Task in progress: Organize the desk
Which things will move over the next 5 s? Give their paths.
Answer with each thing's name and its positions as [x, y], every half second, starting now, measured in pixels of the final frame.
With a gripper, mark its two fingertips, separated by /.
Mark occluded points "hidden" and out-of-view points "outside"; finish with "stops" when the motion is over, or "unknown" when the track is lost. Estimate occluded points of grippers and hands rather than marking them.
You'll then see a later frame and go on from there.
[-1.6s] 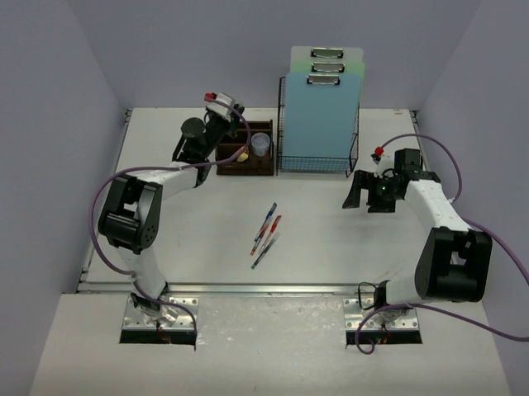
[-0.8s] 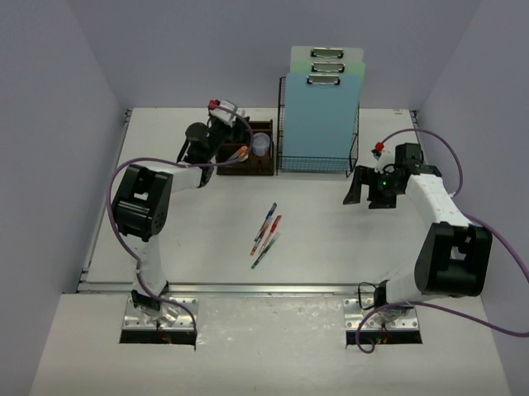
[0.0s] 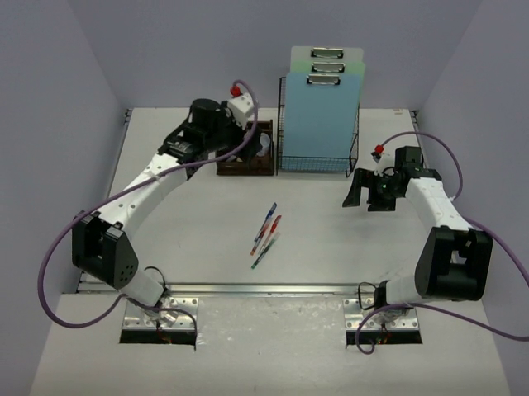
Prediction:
blue pen: [265, 222] [262, 221] [258, 220] [253, 209] hidden hidden [233, 126] [236, 132] [238, 139] stops
robot's left gripper: [244, 132]/[262, 147] [265, 197]/[278, 208] [268, 206]/[275, 212] [272, 209]/[273, 210] [245, 148]/[246, 148] [226, 114]/[228, 115] [237, 111]/[238, 112] [239, 118]/[243, 121] [231, 113]/[246, 125] [260, 187]/[270, 197] [262, 218]/[269, 225]
robot's right gripper: [344, 204]/[366, 209] [342, 208]/[364, 212] [342, 209]/[364, 213] [342, 209]/[364, 213] [342, 208]/[364, 212] [341, 202]/[363, 207] [341, 203]/[362, 207] [338, 200]/[359, 204] [326, 203]/[347, 198] [330, 215]/[352, 211] [330, 217]/[353, 213]

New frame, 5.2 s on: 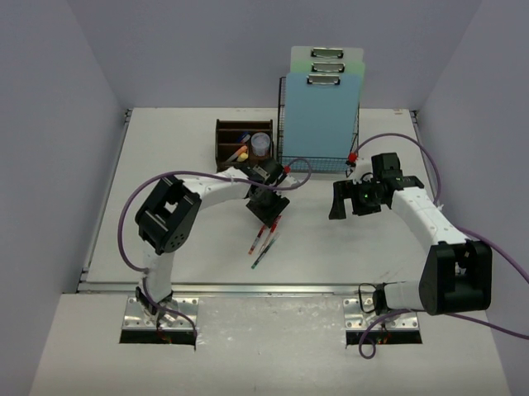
orange pen: [259, 235] [250, 229] [240, 182] [232, 143] [233, 127] [237, 131] [239, 138] stops
red pen: [270, 233] [270, 233] [270, 233] [270, 233] [270, 233] [270, 233] [270, 233] [270, 233] [270, 233] [269, 229] [266, 214]
robot's left gripper: [263, 219]/[271, 226] [265, 219]/[266, 221] [264, 203]/[265, 205] [241, 120]/[243, 121] [240, 102]/[242, 103] [245, 111]/[247, 113] [238, 109]/[253, 118] [252, 118]/[273, 138] [265, 216]/[275, 224] [273, 217]/[282, 223] [276, 220]/[276, 220]

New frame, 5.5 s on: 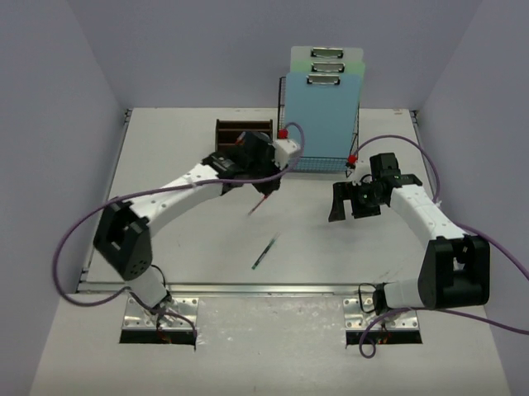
red pen: [262, 200] [230, 139] [230, 125] [238, 128] [239, 135] stops
green pen: [265, 251] [265, 251] [265, 251] [265, 251] [265, 251] [265, 251] [265, 251] [265, 251] [263, 250] [249, 230] [232, 157]
robot's left gripper: [276, 185]/[277, 186] [233, 104]/[234, 104] [235, 105]/[236, 105] [242, 113]/[243, 113] [235, 108]/[249, 117] [233, 117]/[248, 130] [269, 189]/[278, 204] [263, 245]/[269, 255] [276, 243]/[279, 248] [264, 237]/[265, 237] [244, 133]/[244, 134]

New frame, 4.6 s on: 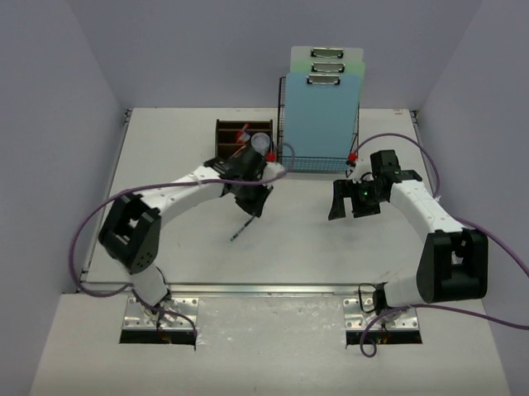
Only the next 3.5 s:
green pen: [246, 225] [229, 140] [226, 126] [229, 126] [231, 132] [233, 136] [235, 139] [236, 139]
robot's left gripper: [260, 216]/[261, 217] [241, 126]/[242, 127] [236, 107]/[236, 108] [240, 115]/[241, 116] [233, 111]/[244, 125] [240, 101]/[245, 108] [222, 118]/[243, 129] [176, 166]/[205, 172]
robot's right gripper: [330, 217]/[352, 216] [329, 217]/[352, 216] [329, 219]/[351, 219] [329, 220]/[351, 219] [329, 220]/[351, 219] [329, 219]/[351, 219] [329, 212]/[351, 212] [340, 197]/[365, 194]

